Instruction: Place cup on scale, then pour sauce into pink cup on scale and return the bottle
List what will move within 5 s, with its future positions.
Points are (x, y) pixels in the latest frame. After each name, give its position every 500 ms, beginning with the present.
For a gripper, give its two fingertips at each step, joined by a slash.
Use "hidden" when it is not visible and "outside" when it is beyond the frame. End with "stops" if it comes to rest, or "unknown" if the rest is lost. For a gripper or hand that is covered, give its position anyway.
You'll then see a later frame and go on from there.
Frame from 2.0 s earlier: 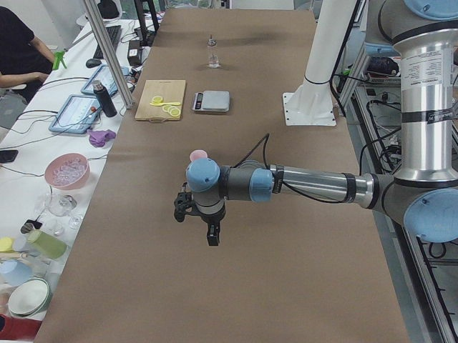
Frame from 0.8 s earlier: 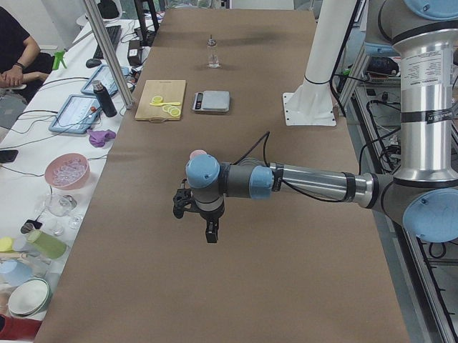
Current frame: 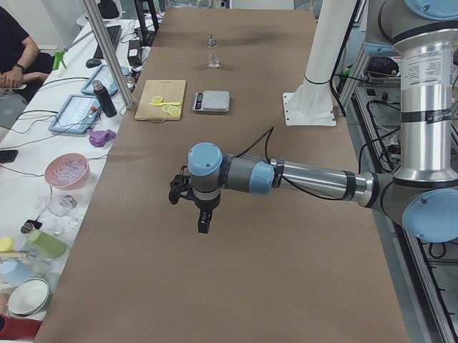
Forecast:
pink cup: hidden (199, 161) (199, 161) (199, 161) (199, 161) (199, 161) (199, 161) (199, 161) (200, 153) (201, 131) (203, 109)
robot's left gripper: (205, 229)/(211, 205) (202, 233)/(209, 209) (198, 227)/(203, 203) (191, 204)/(194, 183) (195, 172)/(194, 152) (193, 167)/(192, 150) (197, 171)/(196, 155) (199, 172)/(198, 157) (201, 168)/(201, 164) (199, 151)/(199, 151) (201, 114)/(201, 114)

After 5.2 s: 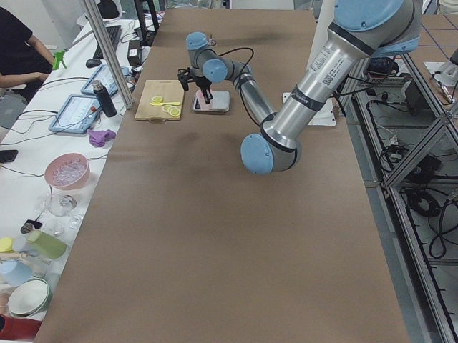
pink cup: (204, 100) (206, 97) (209, 93) (211, 91) (211, 92) (211, 92) (211, 92) (211, 92) (211, 92) (211, 92) hidden
robot's left gripper: (208, 104)/(208, 104) (210, 90)/(210, 89) (212, 93)/(212, 92) (215, 94)/(214, 93) (216, 95)/(212, 87) (216, 95)/(210, 83) (216, 96)/(209, 84) (215, 98)/(209, 85) (215, 99)/(208, 87) (215, 103)/(208, 90) (215, 111)/(210, 98)
robot's right gripper: (226, 7)/(228, 3) (226, 7)/(228, 3) (226, 7)/(228, 3) (226, 6)/(228, 2) (225, 6)/(227, 2) (224, 1)/outside (227, 1)/outside (229, 18)/(224, 14) (230, 31)/(226, 25) (229, 39)/(226, 32) (227, 42)/(225, 36)

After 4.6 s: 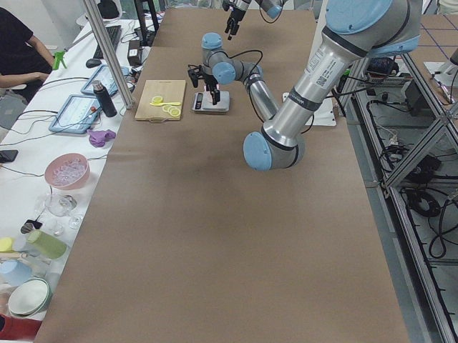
robot's left gripper: (215, 105)/(209, 92) (214, 114)/(209, 101) (210, 123)/(207, 109) (210, 125)/(206, 111) stops
robot's right gripper: (229, 40)/(226, 34) (226, 43)/(224, 37) (225, 49)/(223, 43) (223, 53)/(221, 46) (221, 55)/(219, 47) (220, 58)/(218, 50) (219, 59)/(217, 51) (218, 61)/(215, 53) (216, 61)/(214, 53) stops

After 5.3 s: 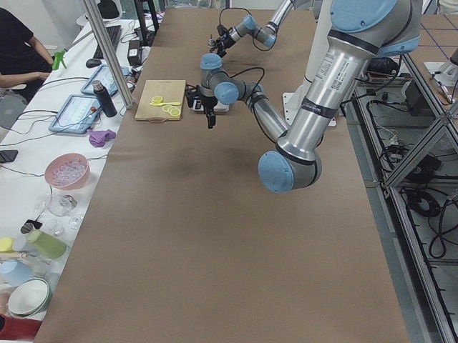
clear glass sauce bottle: (213, 54) (210, 53) (207, 48) (203, 43) (200, 40) (199, 46) (204, 52) (208, 58) (208, 61) (208, 63) (207, 65)
robot's left gripper: (210, 128)/(206, 115) (210, 128)/(206, 115) (209, 130)/(205, 117) (205, 137)/(202, 124) (193, 148)/(194, 135) (180, 164)/(187, 151) (178, 172)/(185, 157) (177, 175)/(185, 160) (177, 177)/(185, 163) (177, 179)/(185, 165) (177, 181)/(185, 167)
robot's right gripper: (212, 60)/(210, 52) (208, 58)/(206, 52) (204, 54)/(201, 47) (201, 49)/(198, 41) (198, 46)/(195, 36) (198, 53)/(194, 43) (203, 61)/(199, 50) (206, 63)/(202, 53) (208, 65)/(203, 55) (207, 67)/(202, 57) (205, 71)/(201, 61)

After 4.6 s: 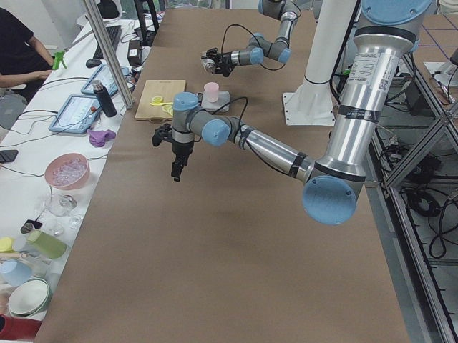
clear glass sauce bottle: (208, 64) (206, 66) (205, 64) (203, 62) (203, 61) (203, 63) (204, 64) (202, 55) (200, 46) (199, 39) (199, 40)
robot's right gripper: (206, 68)/(202, 59) (205, 71)/(200, 62) (203, 69)/(199, 60) (201, 66)/(198, 58) (200, 64)/(197, 56) (201, 65)/(198, 57) (201, 70)/(198, 60) (199, 70)/(196, 59) (196, 57)/(193, 46) (197, 45)/(195, 36) (198, 43)/(197, 37)

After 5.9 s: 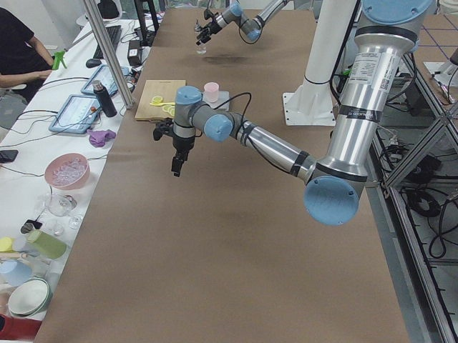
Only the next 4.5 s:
robot's right gripper: (198, 45)/(197, 40) (198, 46)/(198, 41) (198, 46)/(198, 41) (199, 47)/(199, 42) (199, 48)/(199, 43) (200, 48)/(200, 43) (199, 49)/(199, 43) (200, 49)/(200, 41) (202, 46)/(202, 39) (207, 43)/(206, 37)

